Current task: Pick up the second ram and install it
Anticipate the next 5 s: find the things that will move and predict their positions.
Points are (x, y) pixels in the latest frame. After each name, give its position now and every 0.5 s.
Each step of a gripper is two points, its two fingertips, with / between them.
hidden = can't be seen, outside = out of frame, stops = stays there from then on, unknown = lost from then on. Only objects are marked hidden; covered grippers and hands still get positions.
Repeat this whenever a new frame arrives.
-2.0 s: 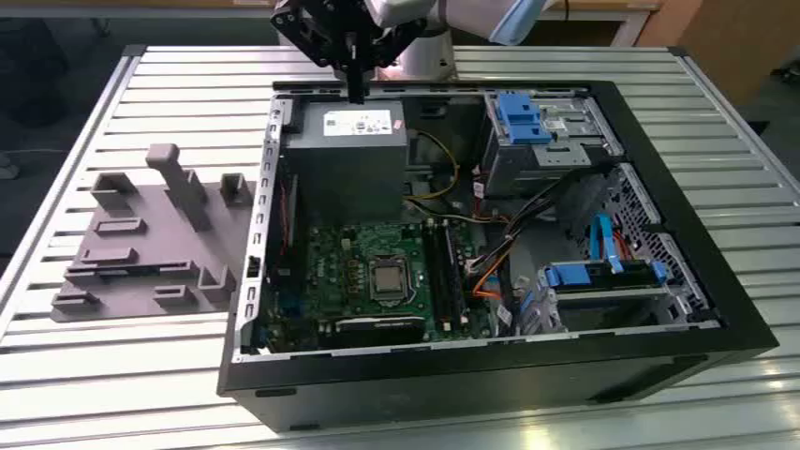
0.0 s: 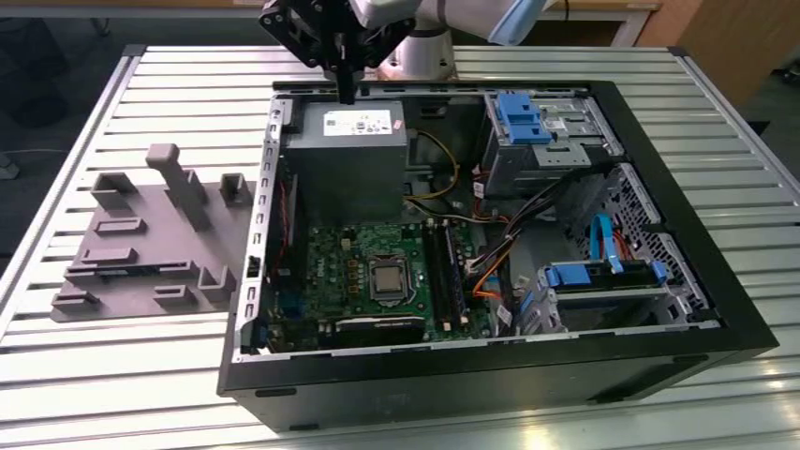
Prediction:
gripper: (347, 108)/(347, 108) (342, 109)/(341, 109) (337, 109)/(336, 109) (334, 109)/(334, 109) (332, 109)/(332, 109) (330, 109)/(329, 109) (327, 110)/(326, 110) stops

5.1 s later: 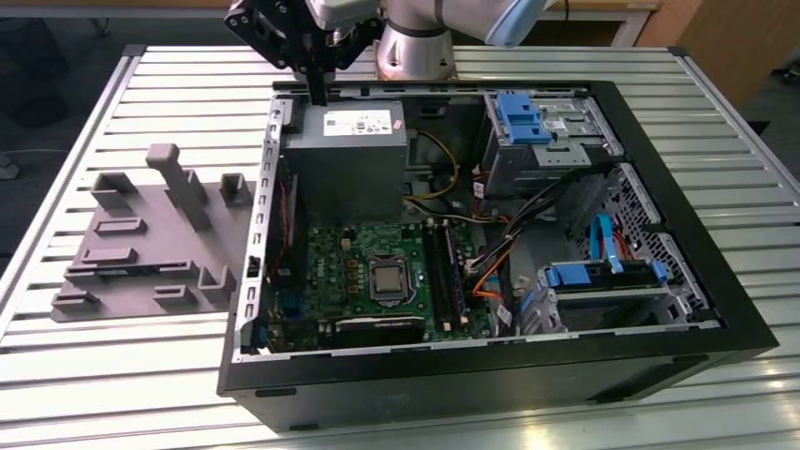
gripper: (321, 110)/(321, 110) (319, 110)/(318, 110) (318, 110)/(317, 110) (318, 110)/(317, 110) (309, 111)/(309, 111) (308, 111)/(307, 111) (307, 111)/(307, 111) (306, 112)/(305, 112) (304, 112)/(304, 112) (294, 114)/(293, 114) (291, 115)/(291, 115)

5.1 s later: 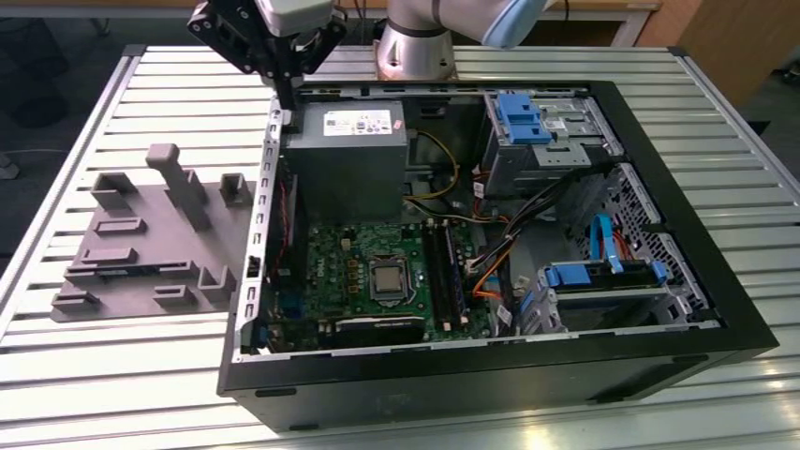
gripper: (291, 115)/(290, 115) (288, 115)/(288, 115) (286, 115)/(285, 115) (284, 115)/(283, 115) (283, 115)/(282, 115) (280, 115)/(280, 115) (278, 115)/(277, 115) (274, 116)/(274, 116) stops

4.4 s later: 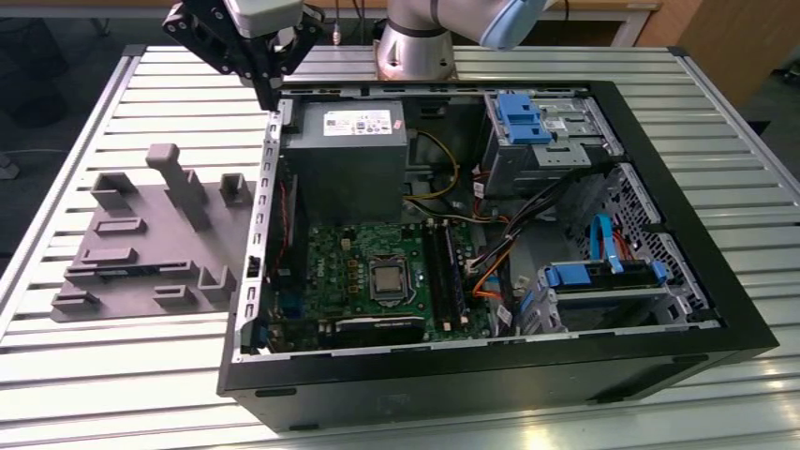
gripper: (271, 116)/(271, 116) (271, 116)/(270, 116) (266, 116)/(265, 116) (260, 116)/(260, 116) (256, 116)/(256, 116) (252, 117)/(251, 117) (249, 117)/(249, 117) (248, 117)/(247, 117) (247, 117)/(246, 117) stops

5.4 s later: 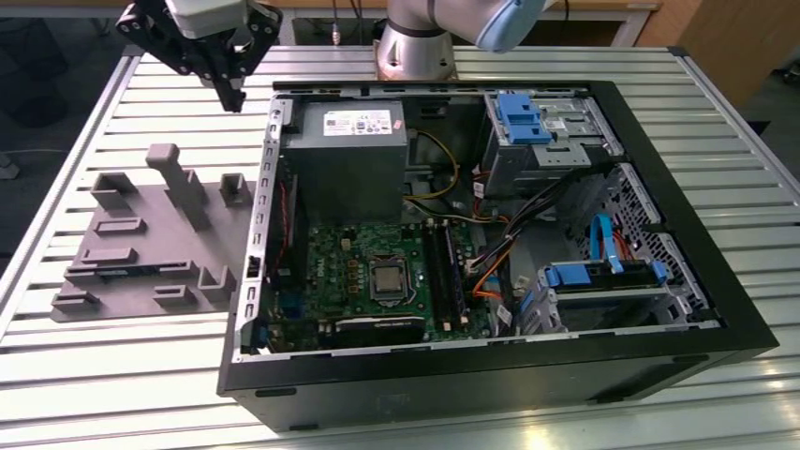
gripper: (236, 117)/(235, 117) (230, 118)/(229, 118) (225, 118)/(225, 118) (222, 118)/(221, 118) (220, 118)/(220, 118) (219, 118)/(218, 118) (216, 118)/(216, 118) (216, 118)/(215, 118) (216, 118)/(215, 118) (213, 118)/(213, 118) (203, 119)/(203, 119)

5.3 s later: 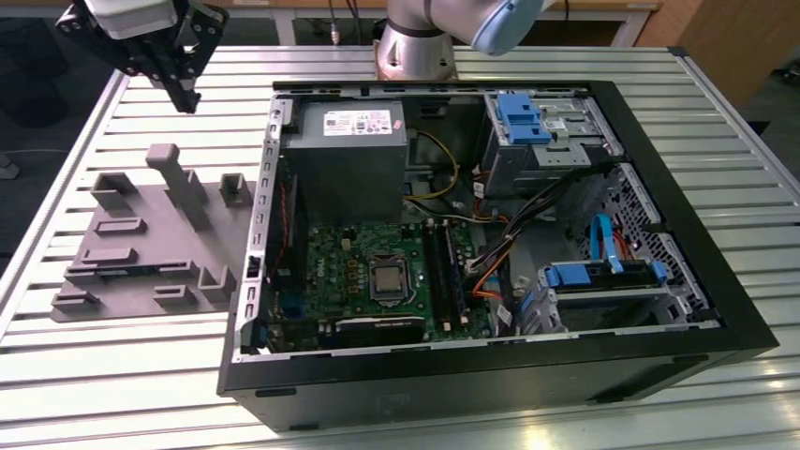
gripper: (193, 119)/(193, 119) (178, 120)/(178, 120) (171, 120)/(171, 120) (170, 120)/(170, 120) (163, 125)/(163, 125) (145, 126)/(144, 126) (127, 128)/(127, 128) (121, 133)/(121, 133) (113, 135)/(112, 135) (97, 137)/(97, 137) (91, 142)/(90, 142)

